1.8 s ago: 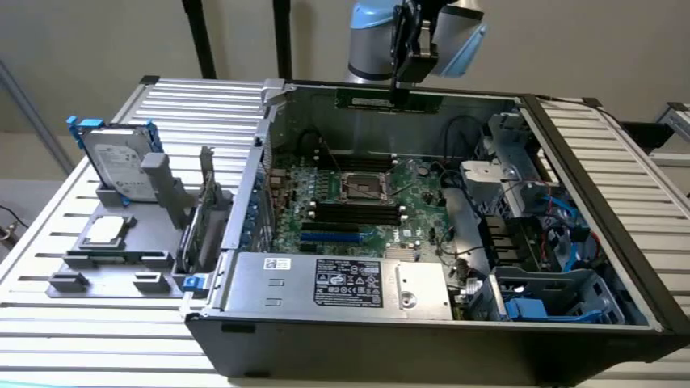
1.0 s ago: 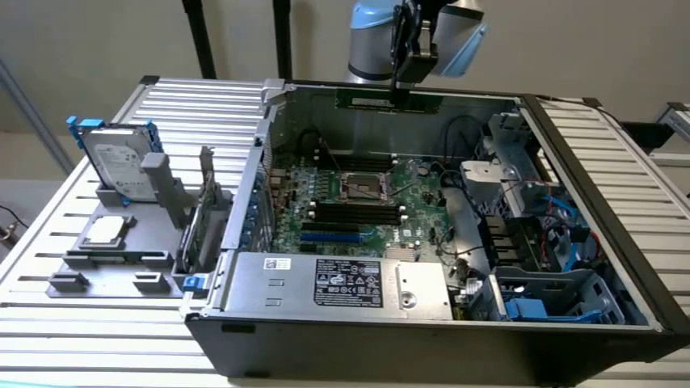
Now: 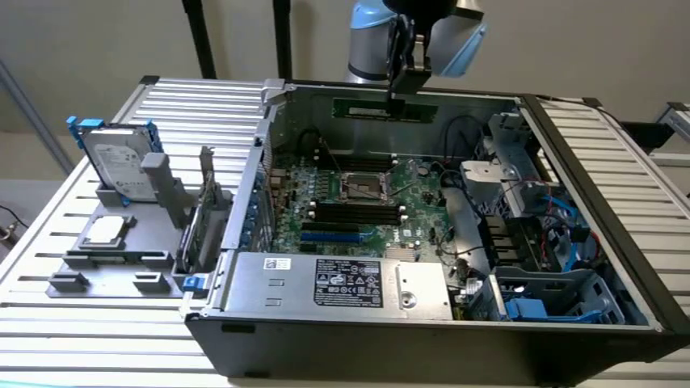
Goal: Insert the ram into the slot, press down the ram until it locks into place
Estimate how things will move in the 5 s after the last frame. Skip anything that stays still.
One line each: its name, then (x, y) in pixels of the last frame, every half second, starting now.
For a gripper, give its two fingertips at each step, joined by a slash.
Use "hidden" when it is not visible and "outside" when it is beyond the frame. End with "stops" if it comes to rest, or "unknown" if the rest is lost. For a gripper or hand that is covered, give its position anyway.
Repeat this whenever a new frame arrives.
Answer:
green RAM stick: (385, 111) (383, 118) (379, 127) (375, 134) (371, 138) (368, 143) (365, 149) (363, 154) (362, 159) (361, 163) (361, 168)
gripper: (396, 103)/(396, 104) (393, 110)/(394, 111) (391, 117)/(391, 118) (386, 122)/(386, 123) (381, 127)/(382, 128) (379, 132)/(379, 133) (376, 137)/(376, 138) (374, 142)/(374, 143) (373, 147)/(373, 148) (371, 152)/(372, 153) (370, 156)/(371, 158)

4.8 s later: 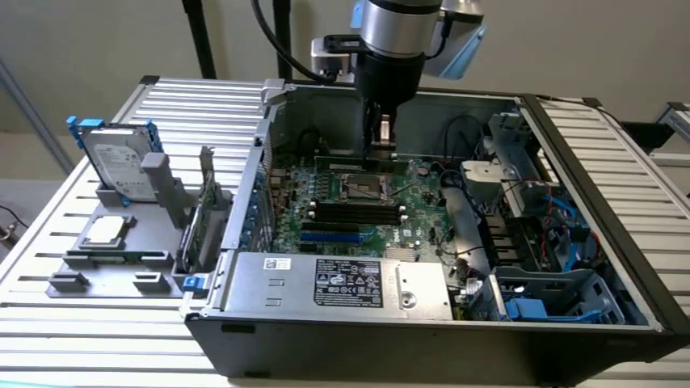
green RAM stick: (361, 166) (361, 171) (361, 176) (361, 181) (361, 185) (361, 189) (361, 193) (361, 198) (361, 202) stops
gripper: (371, 154)/(371, 156) (370, 159)/(370, 160) (370, 164)/(370, 165) (369, 169)/(369, 170) (369, 173)/(369, 174) (369, 176)/(369, 178) (369, 179)/(369, 181) (369, 183)/(369, 184) (368, 187)/(369, 188) stops

